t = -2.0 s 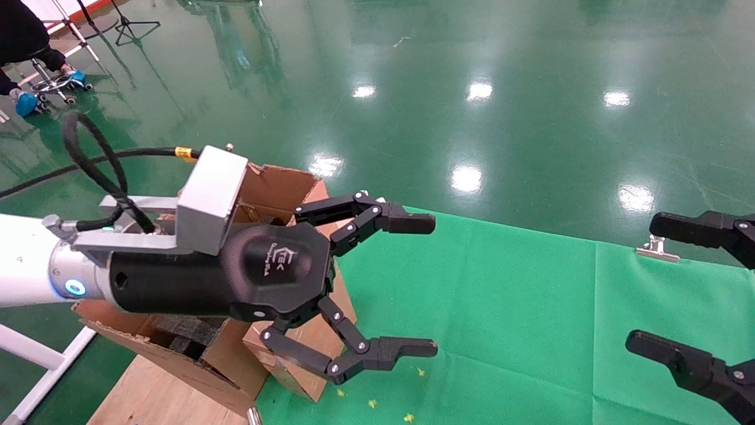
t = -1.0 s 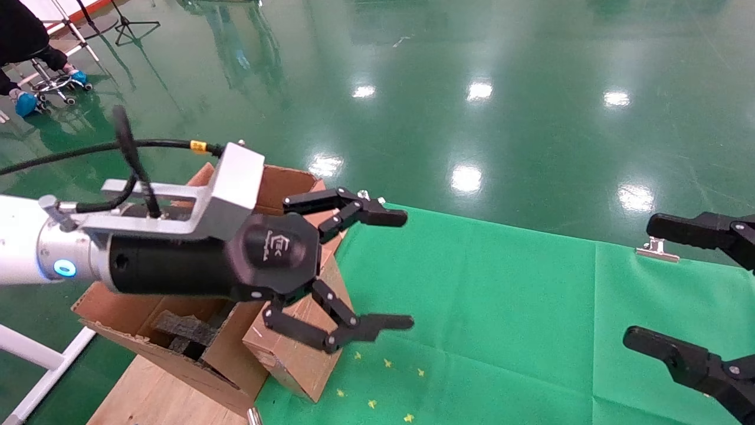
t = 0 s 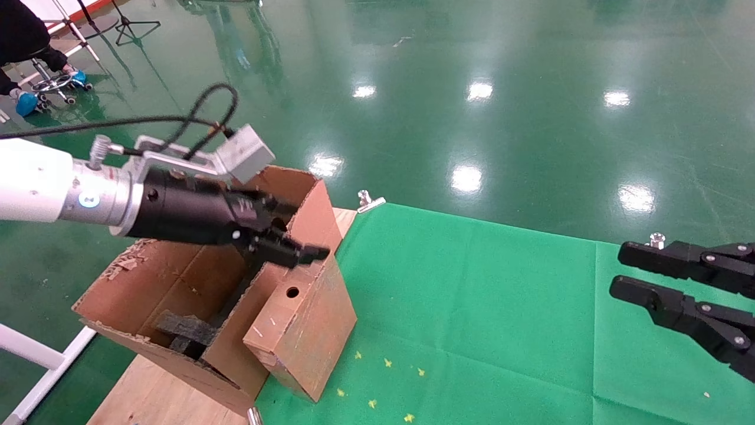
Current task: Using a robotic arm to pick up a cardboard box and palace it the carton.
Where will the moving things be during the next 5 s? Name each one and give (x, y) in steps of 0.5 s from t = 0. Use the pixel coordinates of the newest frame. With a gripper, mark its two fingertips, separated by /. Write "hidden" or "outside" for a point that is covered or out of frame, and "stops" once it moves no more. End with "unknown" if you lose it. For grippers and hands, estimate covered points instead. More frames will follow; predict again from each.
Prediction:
small cardboard box: (302, 322) (302, 322) (302, 322) (302, 322) (302, 322) (303, 322) (297, 282) (231, 147) (160, 220) (176, 255) (186, 273)
robot's left gripper: (331, 258)/(312, 217) (322, 299)/(303, 258) (310, 308)/(291, 269) (314, 314)/(294, 276) (314, 313)/(294, 276) (317, 308)/(302, 279) (316, 234)/(307, 219) (213, 123)/(204, 112) (173, 187)/(163, 180) (172, 221)/(162, 216) (187, 250)/(177, 246)
robot's right gripper: (740, 326)/(750, 281) (739, 306)/(741, 296) (739, 304)/(740, 298) (739, 304)/(740, 298) (739, 308)/(742, 294) (742, 331)/(753, 277) outside outside stops

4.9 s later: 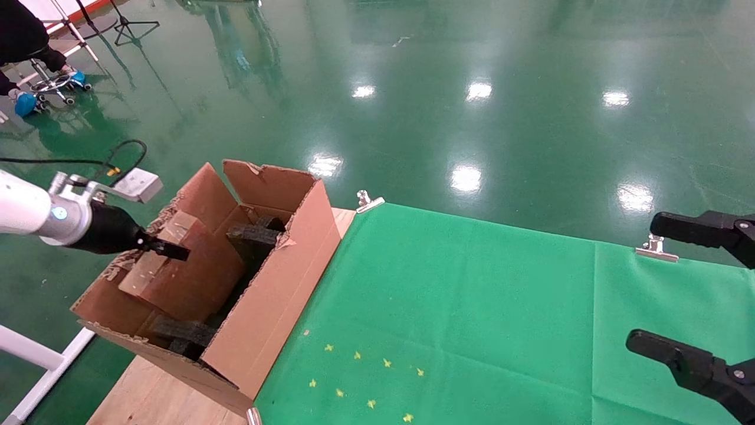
small cardboard box: (185, 270) (190, 281) (209, 294) (230, 307) (230, 307) (230, 307) (230, 307) hidden hidden hidden hidden
robot's left gripper: (184, 245)/(174, 240) (189, 263)/(179, 258) (190, 264)/(176, 258) (204, 229)/(181, 217) (220, 196)/(191, 178) (276, 193)/(251, 170) (335, 202)/(315, 169) (386, 232)/(372, 181) (426, 315)/(424, 222) (432, 351)/(434, 241) (430, 340)/(431, 235)

